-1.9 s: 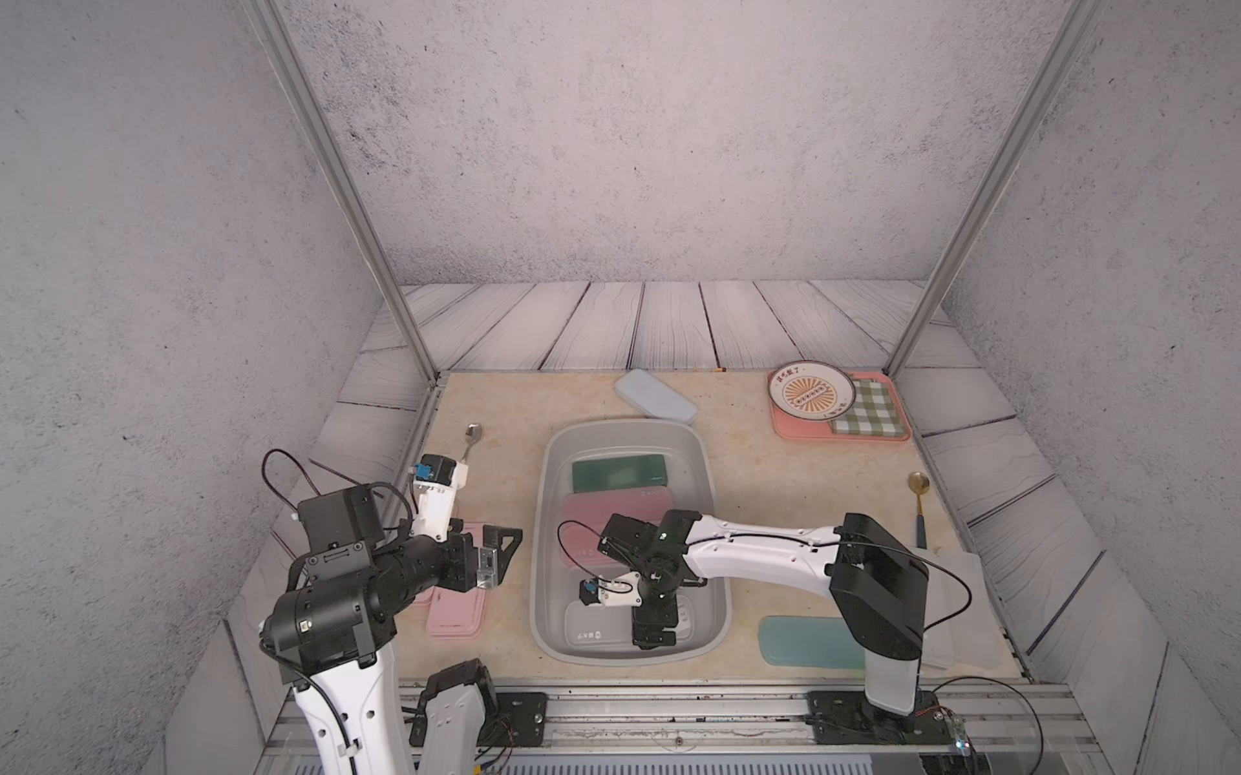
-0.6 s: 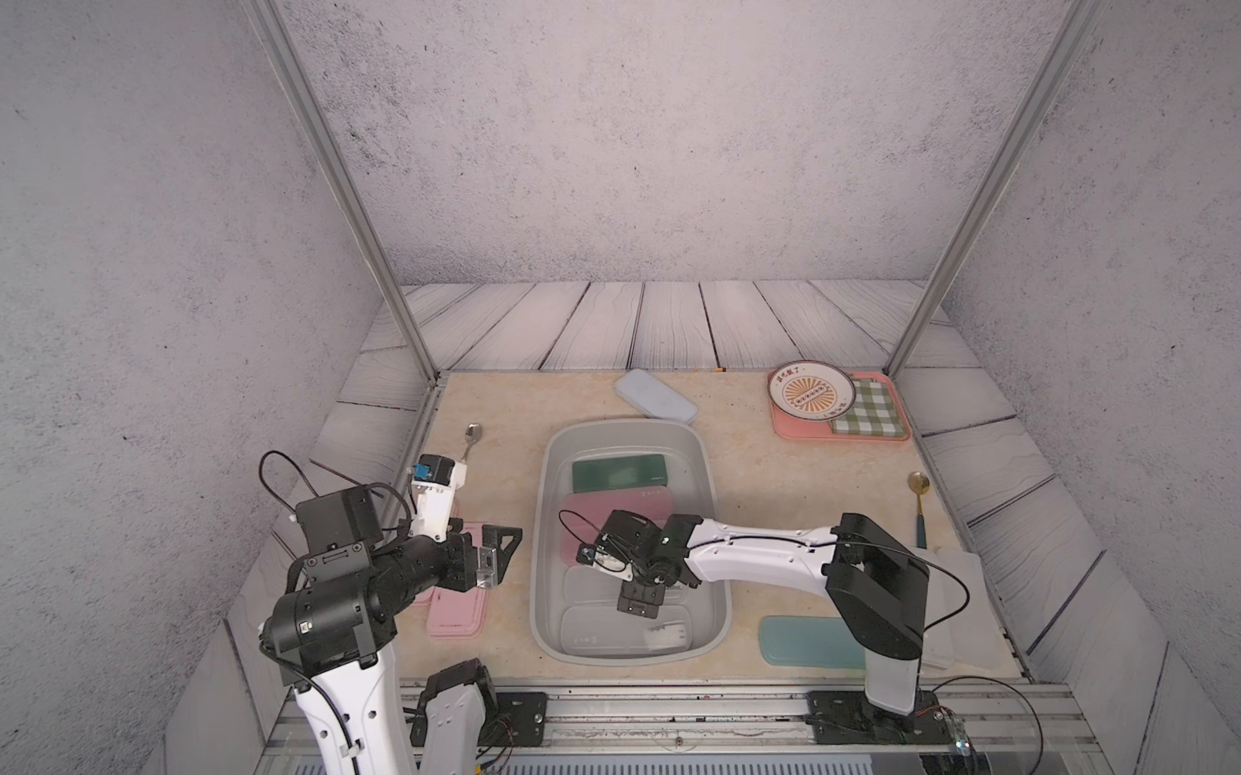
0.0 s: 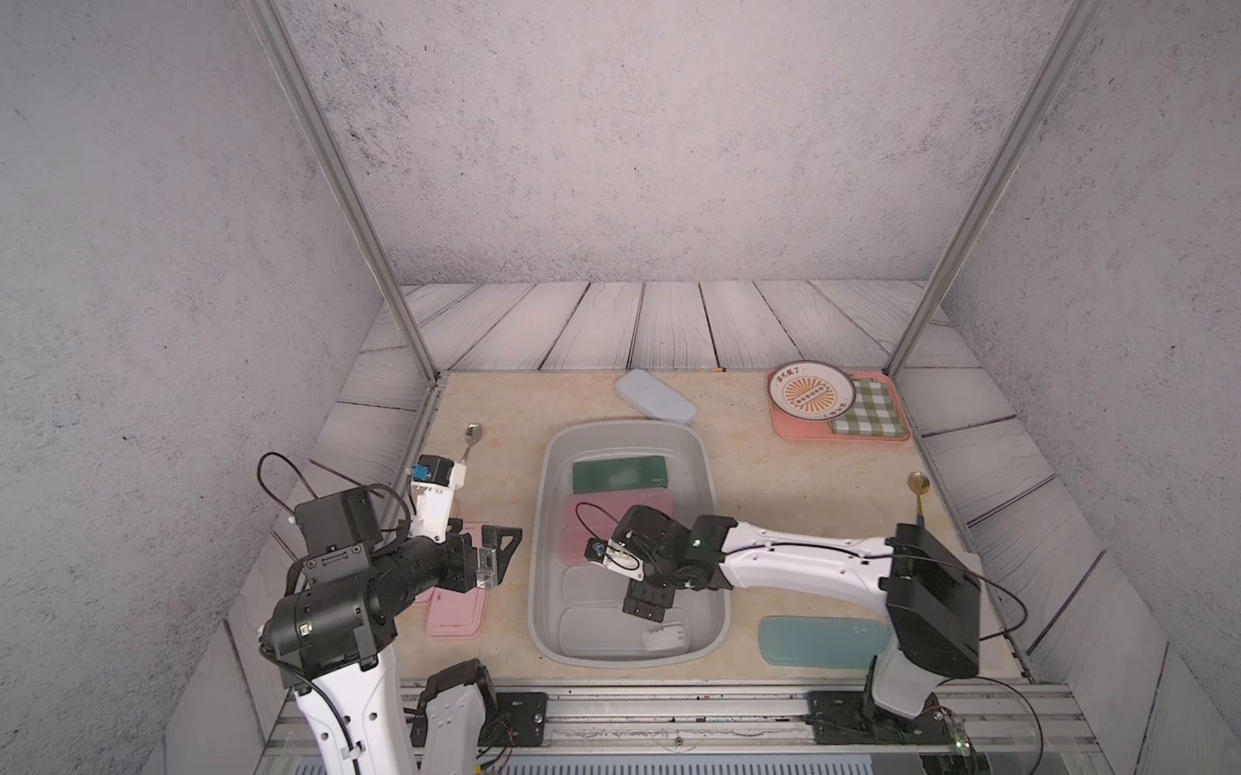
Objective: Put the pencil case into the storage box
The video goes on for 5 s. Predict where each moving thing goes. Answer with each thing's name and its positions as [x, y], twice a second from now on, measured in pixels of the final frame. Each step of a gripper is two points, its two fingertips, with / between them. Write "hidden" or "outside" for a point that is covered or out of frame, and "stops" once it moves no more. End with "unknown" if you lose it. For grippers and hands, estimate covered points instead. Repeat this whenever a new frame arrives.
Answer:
pink pencil case: [417, 552] [417, 552] [417, 552] [417, 552] [419, 550] [421, 549] [431, 552] [432, 555] [432, 556] [422, 541] [465, 523]
robot's left gripper: [462, 524]/[518, 532] [471, 521]/[524, 530] [472, 520]/[524, 526] [420, 543]/[471, 530] [380, 567]/[427, 561] [390, 535]/[437, 528] [416, 536]/[462, 529] [418, 538]/[464, 534] [419, 537]/[463, 535] [408, 516]/[454, 514] [413, 483]/[458, 476]
robot's right gripper: [630, 603]/[644, 548] [673, 525]/[717, 495] [726, 519]/[780, 515] [765, 499]/[822, 507] [757, 463]/[810, 480] [740, 460]/[791, 475] [733, 460]/[783, 474] stops

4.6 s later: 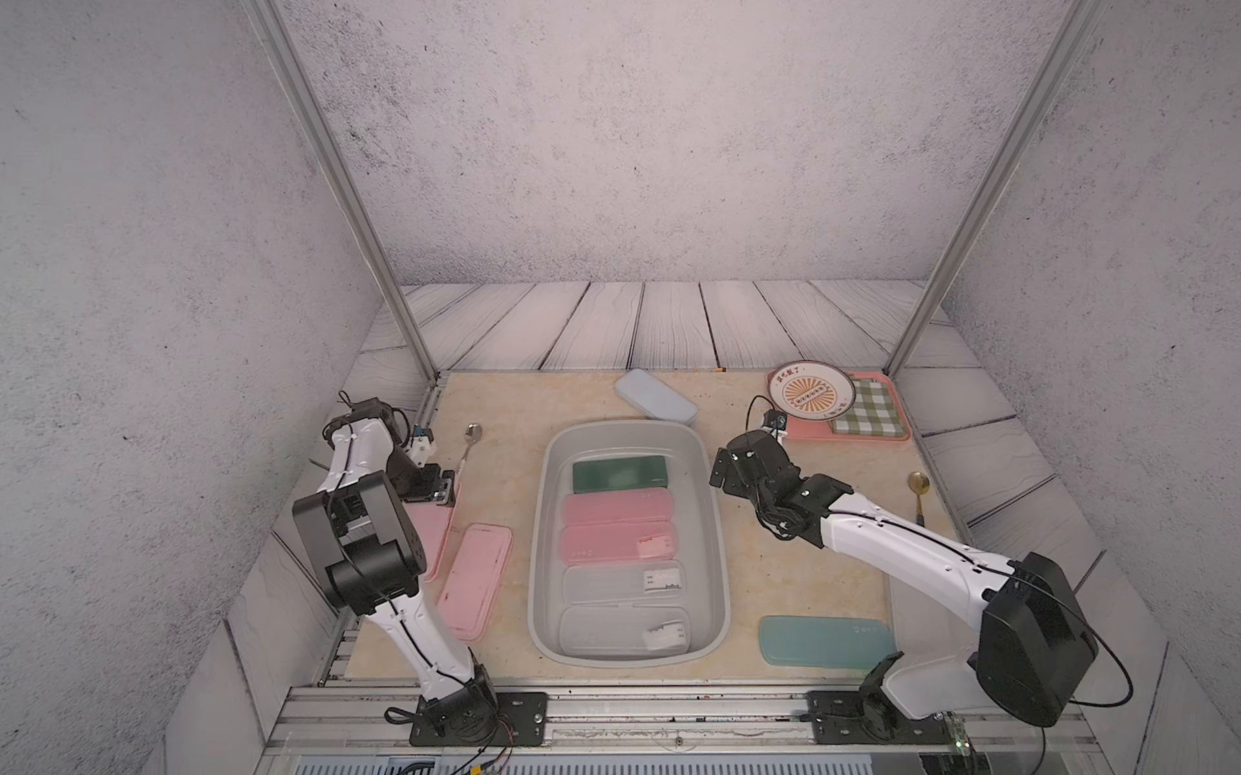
pink pencil case: [419, 537] [476, 519] [534, 502] [589, 488] [607, 493] [610, 489] [634, 477] [644, 473] stops
robot's left gripper: [407, 507]/[453, 505] [417, 473]/[460, 465] [495, 462]/[533, 463] [590, 460]/[621, 479] [613, 467]/[635, 497] [614, 465]/[634, 498] [618, 421]/[642, 458] [597, 428]/[630, 450] [488, 479]/[525, 468] [509, 531]/[533, 512] [538, 521]/[550, 515]
robot's right gripper: [722, 457]/[771, 470] [725, 463]/[774, 476] [735, 461]/[785, 474] [763, 472]/[812, 487] [773, 476]/[824, 493] [771, 474]/[822, 491] [759, 471]/[809, 486] [687, 445]/[722, 445] [659, 492]/[689, 461] [662, 484]/[700, 463] [706, 456]/[752, 451]

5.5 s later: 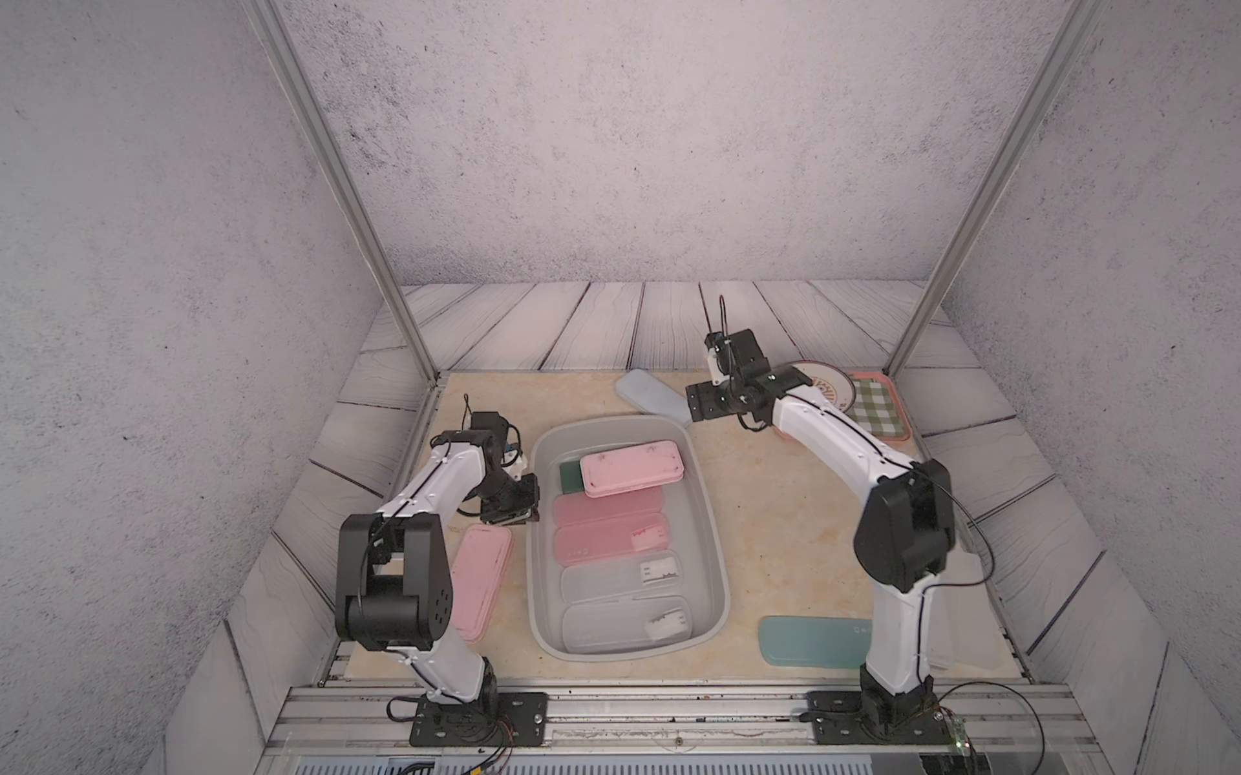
grey storage box: [624, 537] [602, 542] [597, 542] stops
clear pencil case: [619, 577] [598, 582] stops
light blue pencil case: [655, 397] [654, 399] [654, 399] [656, 397] [659, 399] [659, 399] [671, 403] [705, 414] [727, 421] stops
robot's left gripper: [530, 521]/[536, 519] [511, 517]/[518, 517] [486, 443]/[529, 442] [558, 400]/[588, 391] [597, 394]/[622, 381] [602, 382]/[622, 366] [630, 384]/[648, 370] [670, 398]/[688, 389] [683, 405]/[703, 399] [646, 381]/[672, 377] [599, 385]/[628, 381]
robot's right gripper: [689, 402]/[729, 393] [662, 413]/[696, 408] [664, 424]/[697, 423] [676, 416]/[709, 418] [687, 417]/[718, 430] [688, 415]/[713, 436] [695, 415]/[718, 438] [721, 419]/[758, 428] [735, 389]/[774, 396] [717, 386]/[747, 398] [720, 419]/[750, 431]

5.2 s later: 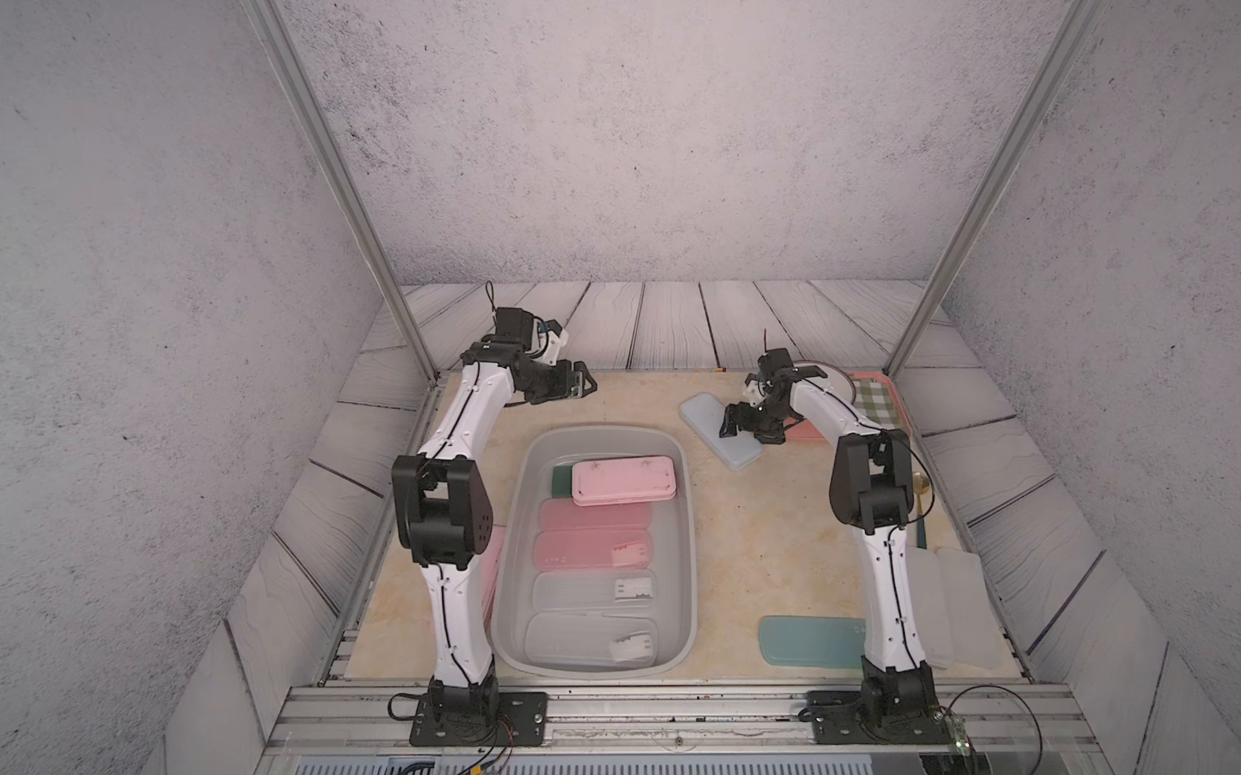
light blue pencil case: [721, 430] [712, 434] [712, 434] [714, 430] [712, 426] [713, 429] [713, 430] [712, 430] [715, 434] [716, 436] [679, 444]
robot's left gripper: [565, 392]/[596, 387] [534, 435]/[567, 426] [526, 432]/[560, 422] [518, 436]/[554, 429] [517, 442]/[554, 435] [533, 419]/[569, 416] [556, 435]/[593, 438] [549, 439]/[587, 443] [540, 437]/[579, 441] [521, 433]/[562, 436] [465, 427]/[510, 424]
robot's right gripper: [719, 435]/[752, 441] [702, 454]/[739, 439] [703, 462]/[739, 443] [705, 456]/[739, 441] [712, 458]/[753, 445] [702, 422]/[741, 411] [690, 431]/[728, 422] [695, 449]/[732, 439] [701, 457]/[738, 446] [707, 448]/[746, 439] [663, 478]/[696, 455]

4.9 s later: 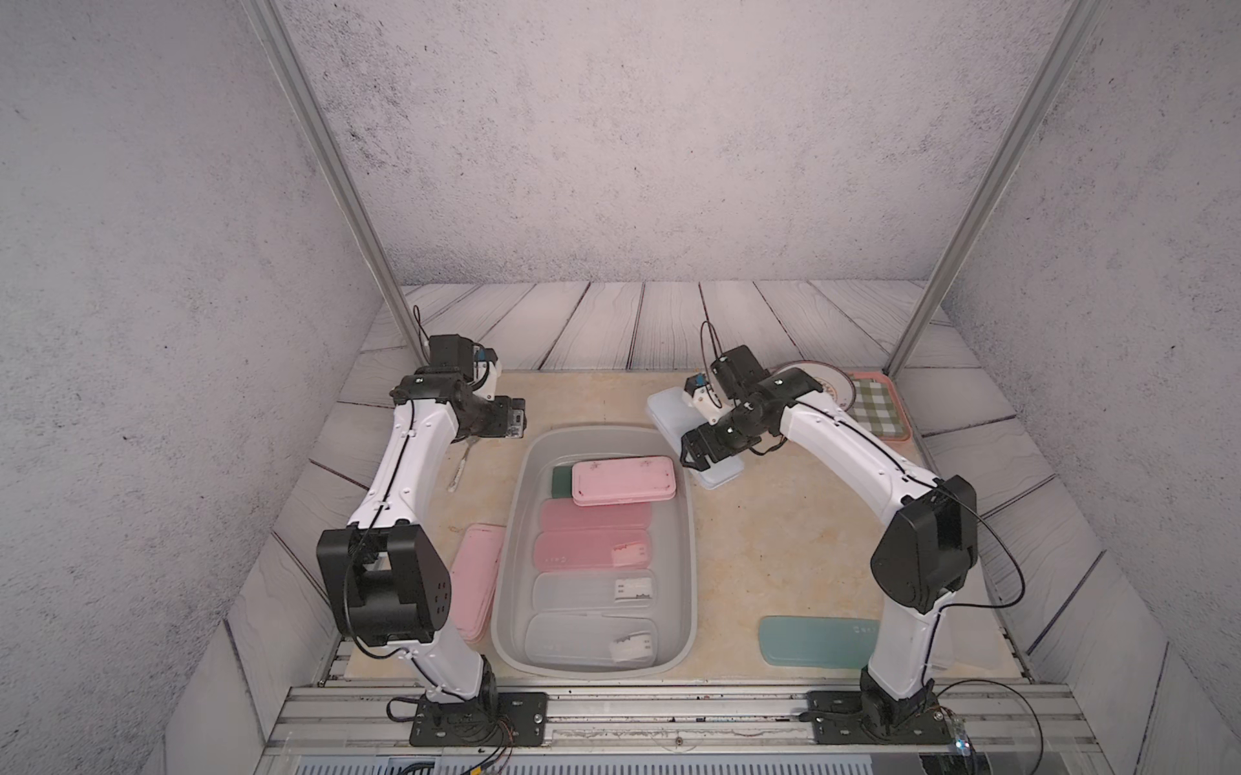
light blue pencil case: [694, 436] [619, 477] [616, 500] [613, 523] stops
robot's left gripper: [479, 425]/[524, 424] [426, 447]/[471, 435] [441, 461]/[484, 449] [470, 484]/[508, 473] [520, 505]/[547, 502] [562, 515]/[579, 511] [582, 516]/[597, 512] [584, 516]/[598, 511] [574, 507]/[598, 500] [528, 514]/[566, 516] [574, 495]/[604, 519]
robot's right gripper: [682, 463]/[717, 446] [621, 508]/[644, 473] [623, 541]/[636, 499] [628, 551]/[635, 504] [628, 557]/[632, 510] [631, 554]/[636, 508] [629, 553]/[634, 507] [631, 540]/[639, 493] [654, 497]/[684, 457] [785, 476]/[842, 495] [815, 546]/[859, 594]

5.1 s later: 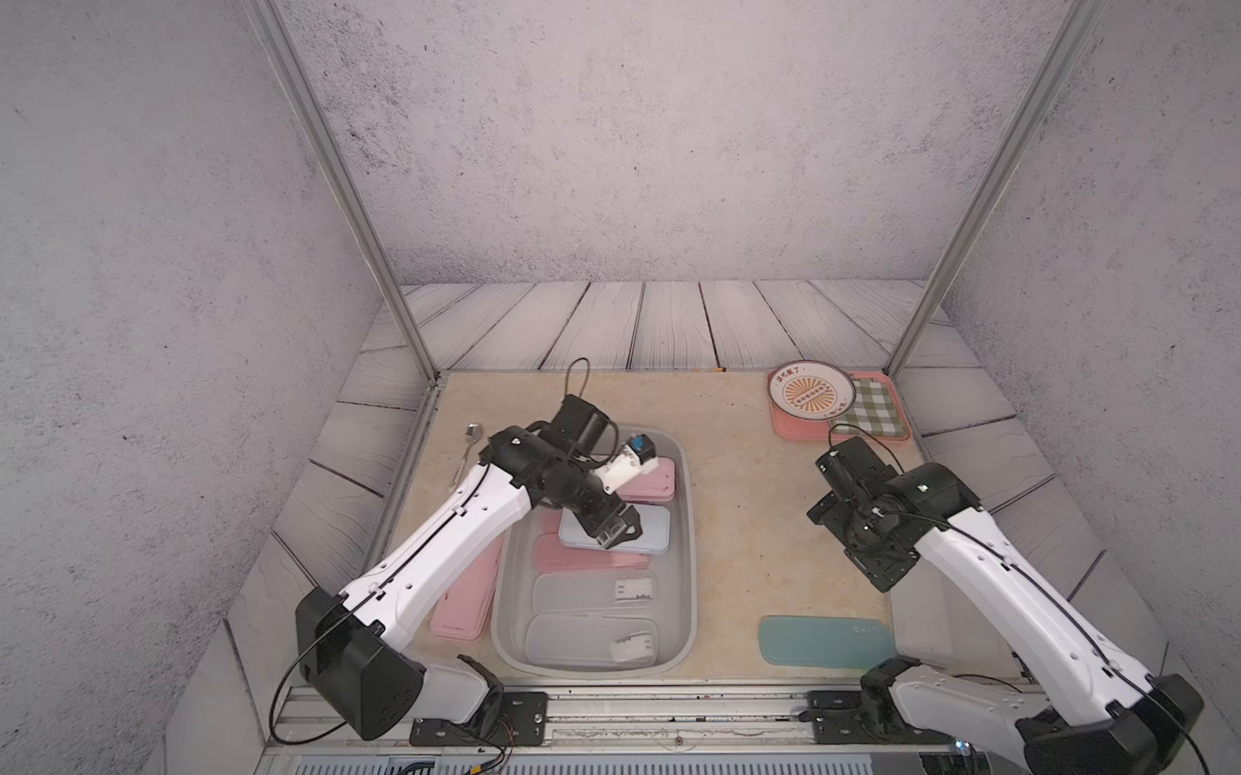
teal pencil case: [826, 641] [826, 641] [826, 641] [826, 641] [826, 641] [815, 623] [801, 599] [720, 576] [612, 564] stops
robot's left gripper: [612, 501]/[637, 534] [735, 591]/[743, 651] [761, 614]/[769, 675] [779, 615]/[793, 672] [800, 616]/[816, 669] [807, 610]/[821, 662] [802, 609]/[812, 655] [708, 504]/[722, 550] [588, 556]/[585, 599] [603, 545]/[600, 594] [600, 522]/[603, 579]
robot's right gripper: [828, 522]/[874, 571] [1008, 519]/[1076, 575] [1054, 564]/[1109, 626] [997, 551]/[1048, 606] [983, 547]/[1032, 600] [972, 547]/[1021, 599] [971, 551]/[1020, 603] [953, 532]/[999, 582] [895, 493]/[936, 538] [882, 487]/[920, 531] [838, 490]/[885, 530]

